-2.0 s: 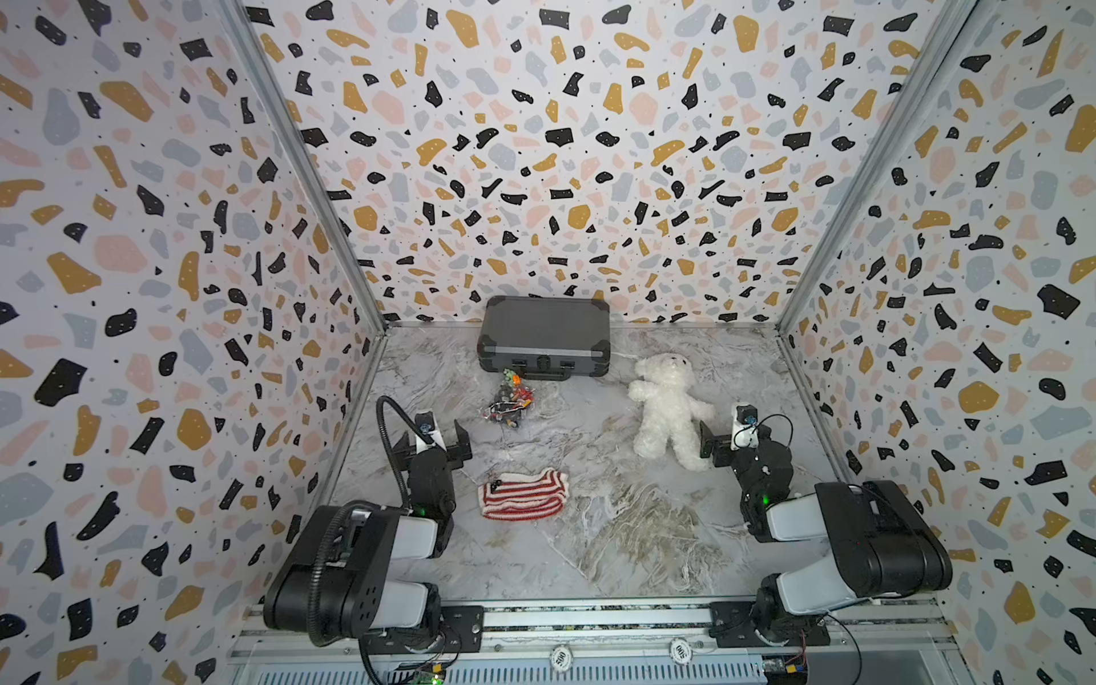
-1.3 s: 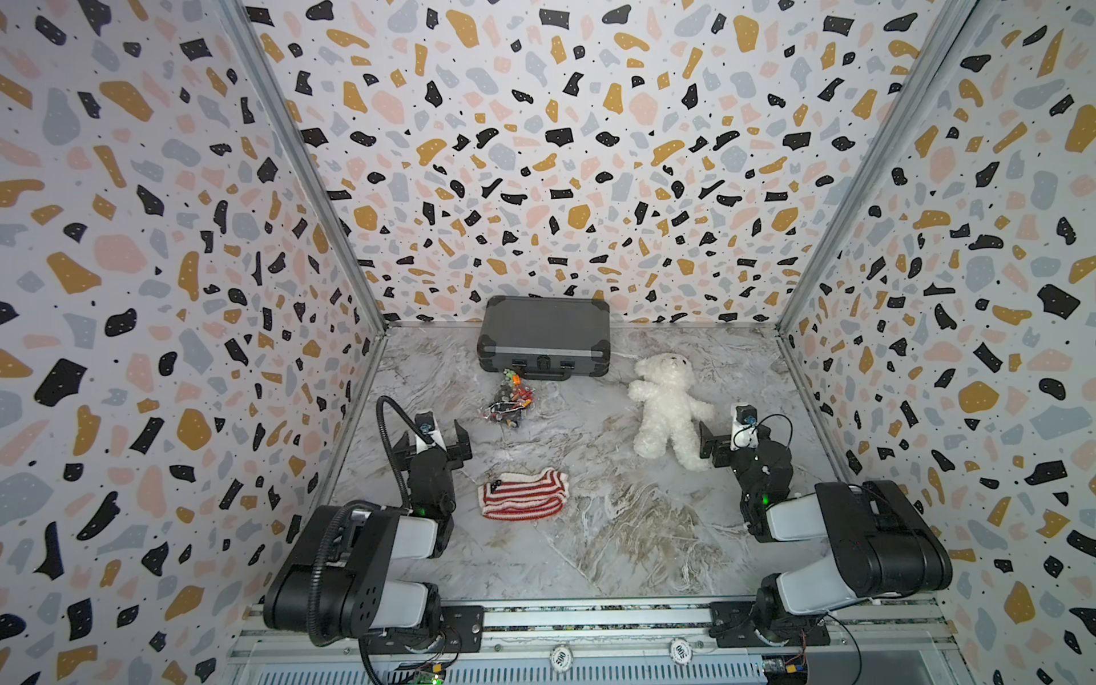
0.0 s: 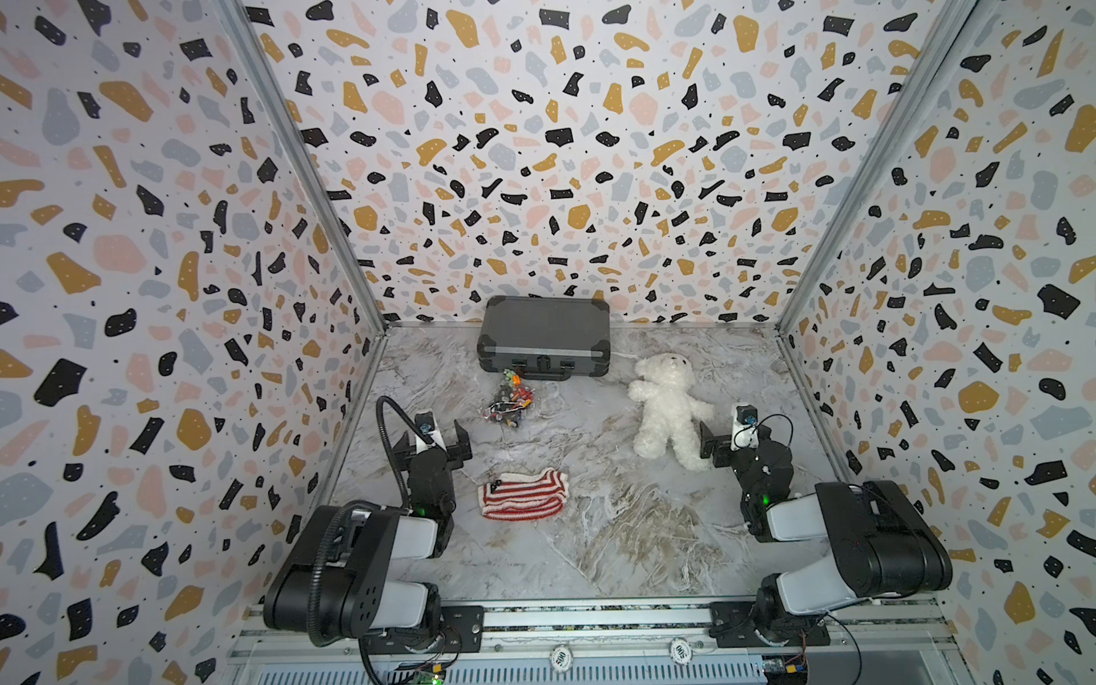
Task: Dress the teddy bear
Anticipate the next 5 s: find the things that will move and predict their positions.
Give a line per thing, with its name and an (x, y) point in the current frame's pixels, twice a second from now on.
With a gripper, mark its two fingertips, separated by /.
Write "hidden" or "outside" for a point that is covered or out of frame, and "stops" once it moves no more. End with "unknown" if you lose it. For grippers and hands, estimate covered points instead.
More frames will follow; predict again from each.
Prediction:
white teddy bear: (670, 409) (670, 409) (670, 409) (670, 409) (670, 409) (664, 419) (651, 442) (637, 466) stops
robot's left gripper: (409, 433)/(454, 424) (409, 433)/(454, 424) (408, 433)/(454, 424) (407, 415)/(455, 406) (470, 408)/(508, 398) (520, 436)/(559, 435) (519, 439)/(559, 440) (514, 437)/(555, 438) (510, 440)/(551, 441) (516, 439)/(556, 440) (510, 456)/(551, 458)
robot's right gripper: (702, 423)/(743, 418) (702, 423)/(743, 418) (705, 423)/(746, 419) (720, 394)/(764, 398) (663, 390)/(701, 388) (647, 411)/(683, 405) (646, 426)/(675, 418) (623, 475)/(651, 459) (615, 460)/(652, 443) (616, 454)/(648, 443) (607, 465)/(625, 450)

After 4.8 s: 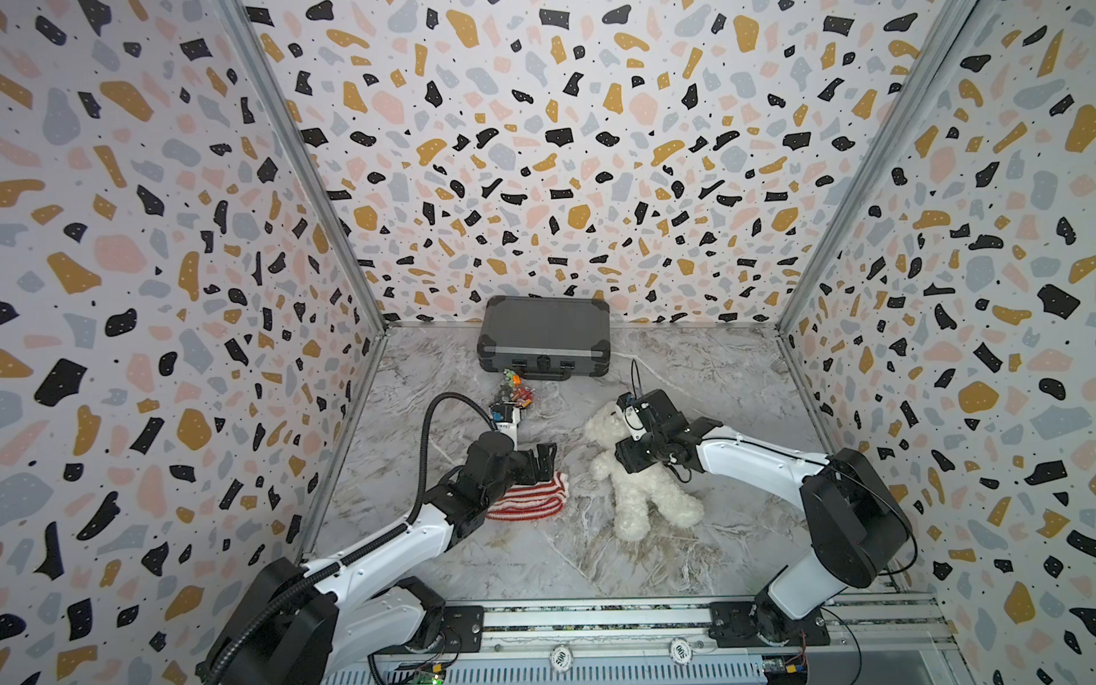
white teddy bear: (637, 469) (630, 473) (627, 474) (628, 473) (627, 470) (636, 456) (644, 446) (647, 450) (657, 452) (668, 453) (668, 454)
red and white striped sweater: (524, 495) (524, 495) (524, 495) (524, 495) (524, 495) (525, 495) (529, 498) (543, 511) (550, 520) (546, 516) (538, 500)
robot's left gripper: (515, 447)/(555, 448) (504, 462)/(546, 465) (500, 469)/(542, 471) (500, 471)/(540, 473) (498, 479)/(532, 480) (495, 487)/(530, 486) (495, 506)/(530, 503) (520, 523)/(553, 520) (546, 507)/(574, 514) (570, 515)/(595, 526) (549, 481)/(573, 483)
robot's right gripper: (615, 457)/(637, 446) (602, 470)/(621, 447) (594, 459)/(624, 440) (608, 472)/(631, 459) (618, 463)/(619, 462) (626, 441)/(628, 439) (640, 439)/(643, 438) (642, 440)/(644, 439) (655, 445)/(657, 444) stops

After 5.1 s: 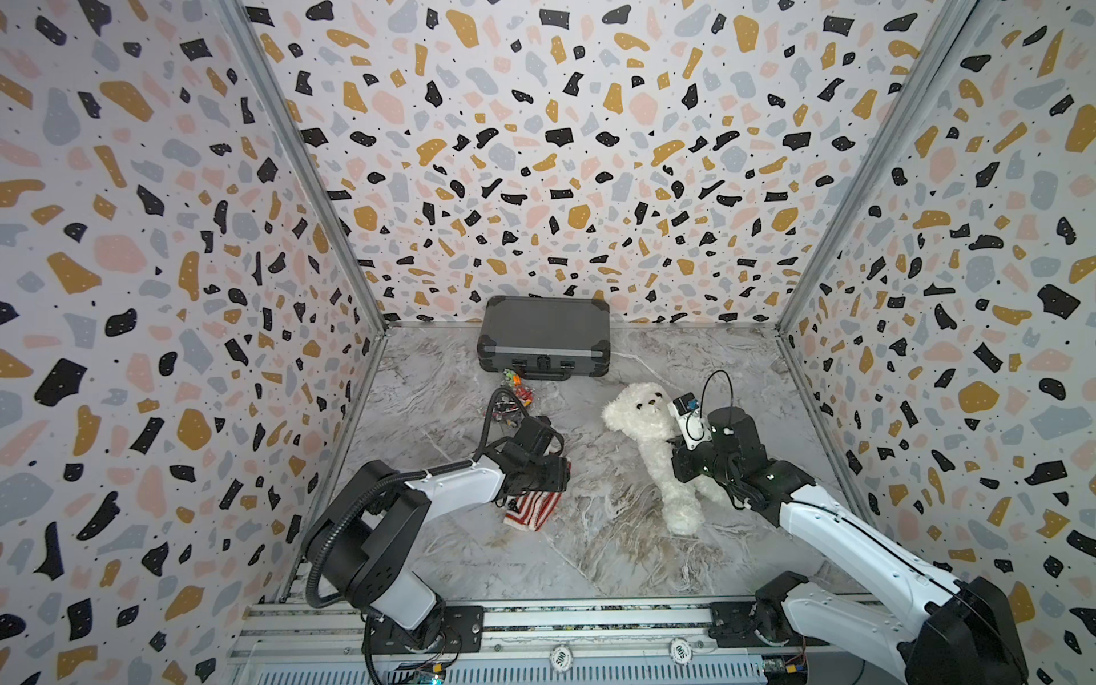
white teddy bear: (668, 454) (649, 468) (649, 471) (651, 471) (651, 471) (634, 487) (624, 504) (620, 507) (620, 512) stops
robot's left gripper: (545, 477)/(570, 479) (534, 465)/(557, 470) (538, 490)/(550, 494) (540, 496)/(546, 498) (542, 492)/(543, 493) (540, 478)/(541, 478) (541, 470)/(541, 470) (546, 467)/(546, 467) (555, 466)/(556, 466) (550, 476)/(550, 476) (556, 487)/(556, 487)
robot's right gripper: (663, 444)/(665, 443) (642, 459)/(644, 458) (643, 462)/(645, 460) (645, 461)/(647, 460) (645, 461)/(647, 460) (628, 481)/(629, 478) (619, 495)/(621, 493) (614, 498)/(616, 496) (609, 505)/(610, 503) (620, 506)/(622, 505) (618, 512)/(620, 510)

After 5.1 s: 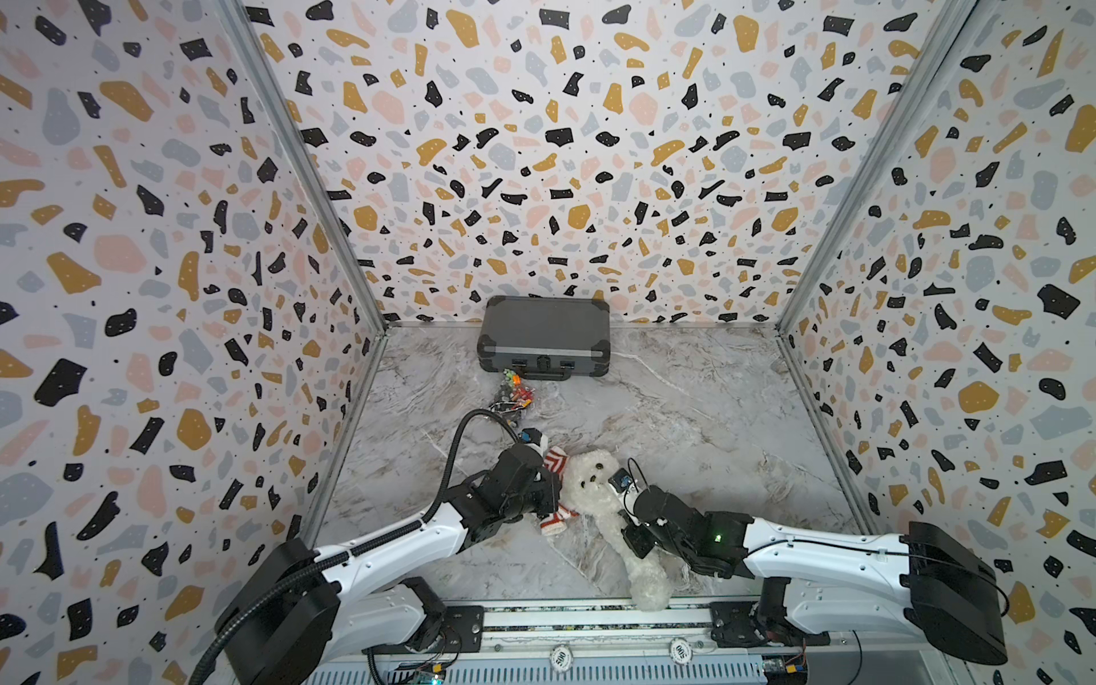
white teddy bear: (623, 521) (623, 524) (622, 525) (622, 526) (621, 526) (618, 530) (616, 531) (619, 522) (620, 509) (621, 497) (623, 486)
red and white striped sweater: (548, 490) (551, 490) (551, 494) (551, 497) (551, 496) (551, 495) (552, 494) (560, 484) (566, 474) (571, 465) (579, 450)
robot's left gripper: (560, 486)/(561, 486) (569, 481)/(570, 481) (545, 491)/(559, 491) (553, 477)/(566, 479) (558, 479)/(558, 479) (575, 463)/(575, 463) (587, 474)/(587, 474) (597, 459)/(600, 460) (603, 435)/(619, 442) (599, 420)/(620, 430) (557, 425)/(561, 426)
robot's right gripper: (618, 513)/(620, 511) (617, 517)/(619, 515) (614, 520)/(616, 518) (613, 520)/(615, 518) (613, 521)/(615, 518) (610, 525)/(611, 522) (606, 524)/(607, 521) (608, 508)/(609, 505) (610, 495)/(612, 492) (617, 490)/(619, 487) (620, 485)/(622, 483)

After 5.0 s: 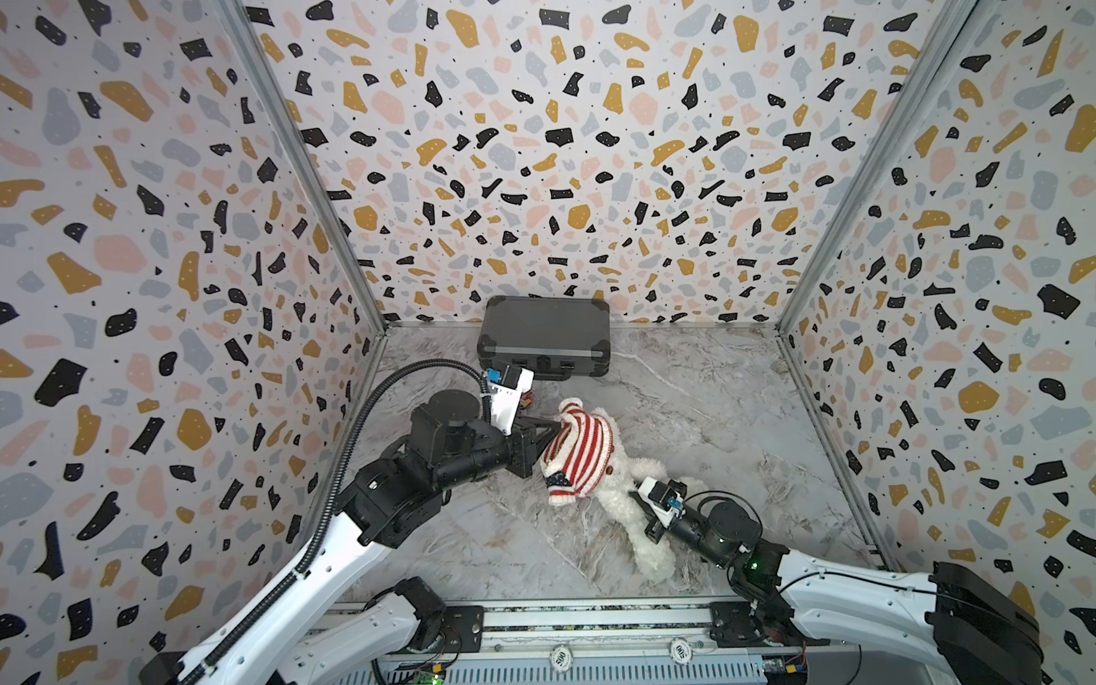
white teddy bear: (623, 486) (625, 489) (626, 492) (627, 494) (625, 493) (620, 489) (616, 484) (605, 465) stops
robot's left gripper: (557, 425)/(561, 426) (549, 438)/(557, 441) (555, 451)/(571, 457) (566, 453)/(583, 461) (570, 456)/(586, 466) (579, 466)/(596, 477) (586, 470)/(588, 471) (577, 441)/(580, 443) (589, 448)/(592, 450) (595, 457)/(597, 459) (595, 458)/(597, 460)
robot's right gripper: (620, 485)/(622, 483) (621, 490)/(622, 487) (620, 493)/(621, 490) (617, 498)/(619, 495) (617, 499)/(618, 496) (616, 501)/(618, 498) (615, 500)/(617, 497) (617, 489)/(633, 466) (626, 425)/(638, 413) (610, 442)/(615, 436) (607, 445)/(608, 444)

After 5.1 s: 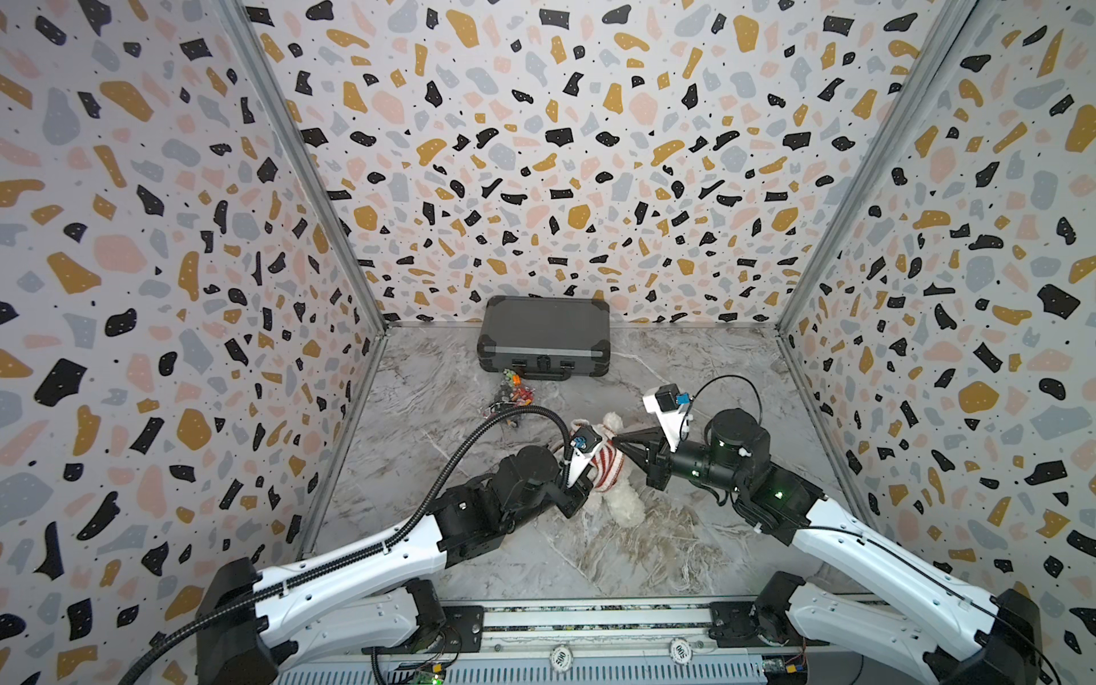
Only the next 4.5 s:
white teddy bear: (601, 473) (606, 475) (610, 476) (611, 474) (608, 460) (606, 443) stops
red and white striped sweater: (596, 461) (610, 458) (610, 459) (606, 459) (592, 448) (585, 437) (593, 434) (594, 433) (599, 440) (604, 444)
robot's left gripper: (595, 458)/(598, 461) (597, 462)/(600, 465) (600, 466)/(602, 469) (590, 461)/(593, 463) (582, 443)/(584, 444) (583, 443)/(585, 443) (589, 438)/(591, 438) stops
robot's right gripper: (612, 441)/(613, 440) (639, 436)/(639, 435) (637, 428)/(638, 427) (633, 451)/(633, 451) (636, 471)/(645, 459) (612, 482)/(616, 475) (599, 474)/(605, 463) (605, 463)/(605, 462) (618, 488)/(618, 487) (640, 477)/(641, 477)

